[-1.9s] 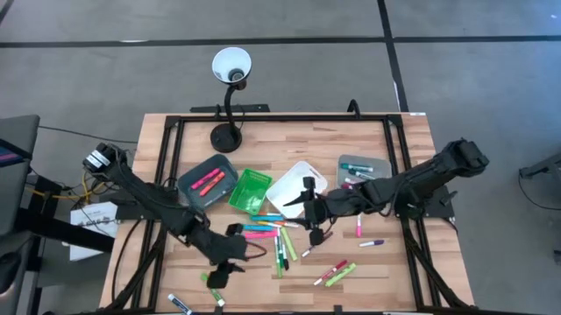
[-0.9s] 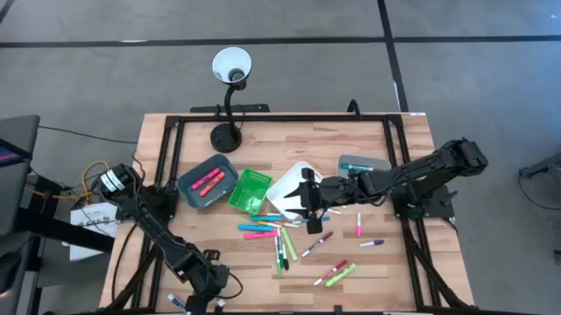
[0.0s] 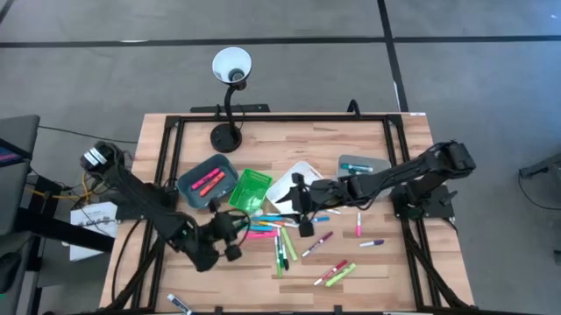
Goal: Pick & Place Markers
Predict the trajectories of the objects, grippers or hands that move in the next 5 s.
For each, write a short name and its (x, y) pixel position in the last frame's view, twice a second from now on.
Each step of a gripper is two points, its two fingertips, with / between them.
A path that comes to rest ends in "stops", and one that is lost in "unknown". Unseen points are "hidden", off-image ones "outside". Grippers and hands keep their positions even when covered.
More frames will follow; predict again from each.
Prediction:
green marker: (253, 218) (259, 213) (263, 211) (265, 210) hidden hidden hidden hidden hidden hidden hidden
robot's left gripper: (249, 216)/(250, 220) (259, 211)/(260, 215) (261, 210)/(262, 214) (262, 211)/(264, 216) (262, 205)/(265, 214) (263, 207)/(265, 216) (263, 208)/(265, 215) (264, 208)/(266, 215) (264, 208)/(266, 215) (264, 219)/(265, 226) (227, 262)/(226, 268)
robot's right gripper: (277, 216)/(275, 204) (264, 217)/(263, 205) (265, 213)/(264, 206) (265, 217)/(264, 212) (273, 215)/(273, 211) (318, 174)/(320, 170) (355, 172)/(358, 170) (348, 179)/(351, 176) (350, 178)/(355, 174) (356, 179)/(364, 172) (334, 174)/(340, 167)

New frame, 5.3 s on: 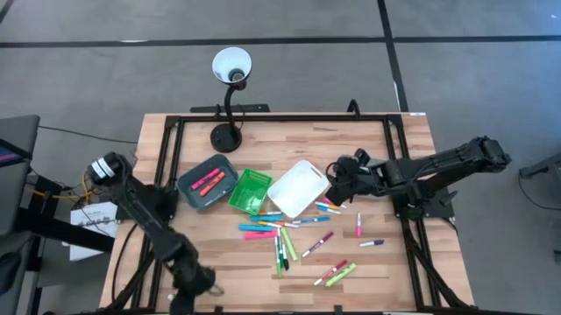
dark blue marker: (180, 305) hidden hidden (188, 303) hidden hidden hidden hidden hidden (254, 218) (260, 219)
robot's left gripper: (186, 301)/(185, 308) (188, 313)/outside (194, 303)/(193, 311) (198, 279)/(203, 285) (186, 294)/(196, 297) (182, 299)/(191, 302) (171, 305)/(181, 308) (176, 304)/(185, 307) (191, 295)/(197, 298) (240, 246)/(242, 248) (272, 214)/(273, 217)
robot's right gripper: (328, 175)/(333, 167) (327, 172)/(333, 164) (326, 172)/(332, 165) (325, 170)/(330, 163) (325, 169)/(329, 162) (321, 168)/(325, 161) (316, 164)/(320, 157) (316, 162)/(319, 156) (313, 161)/(317, 154) (298, 176)/(300, 169) (279, 209)/(277, 197)

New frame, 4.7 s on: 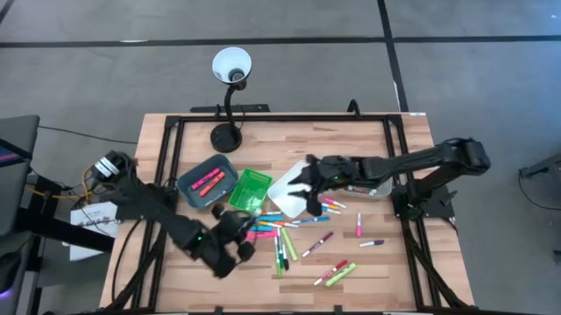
dark blue marker: (254, 218) (264, 219) (274, 221) (283, 216) (288, 204) (332, 168) (351, 178) hidden (352, 188) stops
robot's left gripper: (253, 218)/(255, 221) (274, 215)/(275, 219) (280, 214)/(281, 218) (281, 211)/(283, 216) (280, 186)/(285, 198) (274, 172)/(281, 185) (276, 176)/(280, 186) (276, 177)/(281, 188) (276, 179)/(281, 190) (277, 212)/(278, 223) (260, 228)/(261, 239)
robot's right gripper: (288, 194)/(288, 185) (281, 217)/(278, 204) (280, 223)/(277, 212) (280, 217)/(279, 214) (293, 198)/(294, 194) (342, 160)/(344, 157) (352, 172)/(355, 170) (348, 177)/(351, 175) (356, 183)/(363, 176) (336, 204)/(338, 195) (343, 263)/(340, 253)

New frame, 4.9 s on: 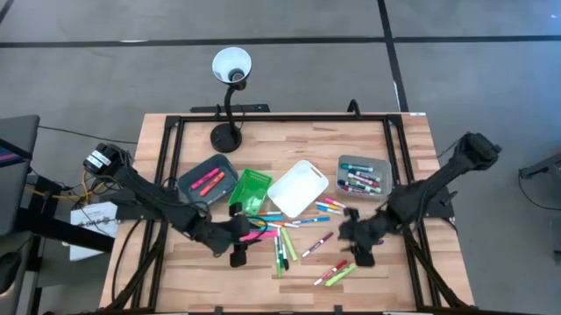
lime green highlighter: (340, 275) (340, 275) (340, 273) (313, 241) (284, 218) (276, 214) (275, 211) (255, 193) (232, 184) (217, 188) (205, 191)
red marker: (330, 272) (330, 272) (330, 272) (324, 262) (319, 252) (317, 247) stops
robot's left gripper: (261, 229)/(262, 240) (264, 224)/(265, 235) (265, 224)/(266, 235) (268, 218)/(270, 229) (276, 209)/(278, 221) (279, 210)/(280, 222) (280, 209)/(280, 214) (262, 189)/(264, 193) (218, 177)/(221, 180) (201, 180)/(204, 183) (206, 179)/(211, 183)
robot's right gripper: (341, 252)/(338, 241) (348, 281)/(343, 272) (344, 276)/(341, 270) (316, 250)/(314, 244) (282, 223)/(282, 218) (278, 213)/(278, 209) (278, 213)/(278, 208) (294, 202)/(296, 189) (299, 210)/(300, 196) stops

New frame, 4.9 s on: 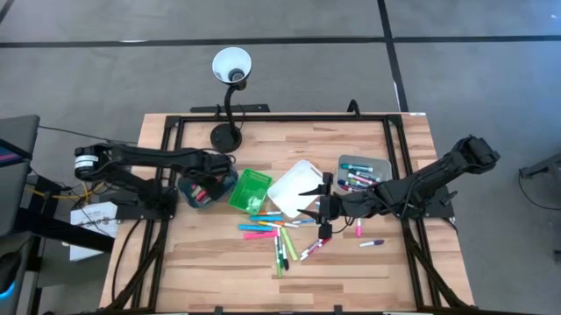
pink highlighter: (260, 234) (260, 234) (260, 234) (260, 234) (260, 234) (260, 236) (241, 217) (210, 186) (205, 186) stops
robot's left gripper: (204, 179)/(208, 183) (216, 173)/(222, 179) (247, 214)/(247, 221) (254, 232)/(254, 242) (253, 232)/(254, 240) (253, 238)/(254, 242) (233, 208)/(234, 212) (205, 190)/(208, 193) (198, 190)/(202, 194) (214, 187)/(219, 193) (245, 215)/(247, 222)
robot's right gripper: (298, 209)/(298, 196) (296, 215)/(295, 200) (285, 213)/(285, 200) (284, 216)/(284, 203) (284, 215)/(284, 203) (285, 215)/(284, 203) (288, 208)/(287, 196) (288, 208)/(287, 196) (288, 210)/(287, 198) (274, 222)/(272, 209) (273, 229)/(271, 218)

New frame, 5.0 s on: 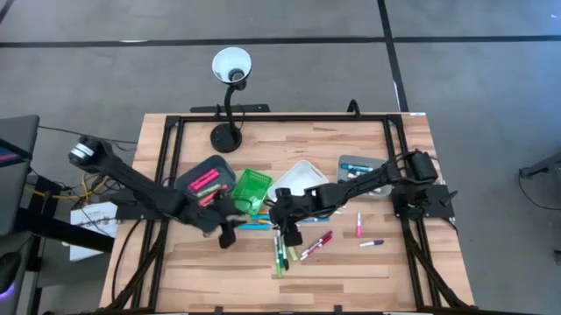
blue highlighter: (252, 226) (252, 226) (249, 228) (247, 218) (221, 194) (212, 184) (211, 186) hidden hidden (210, 188) (210, 188)
robot's left gripper: (245, 215)/(247, 222) (252, 225)/(253, 233) (247, 228)/(249, 235) (249, 226)/(250, 229) (218, 186)/(220, 189) (211, 185)/(213, 188) (212, 183)/(217, 190) (246, 197)/(248, 205) (253, 222)/(255, 230) (254, 210)/(256, 218) (255, 211)/(256, 218)
robot's right gripper: (273, 229)/(271, 218) (292, 210)/(292, 202) (295, 211)/(294, 204) (283, 214)/(282, 207) (282, 214)/(281, 208) (285, 217)/(283, 208) stops

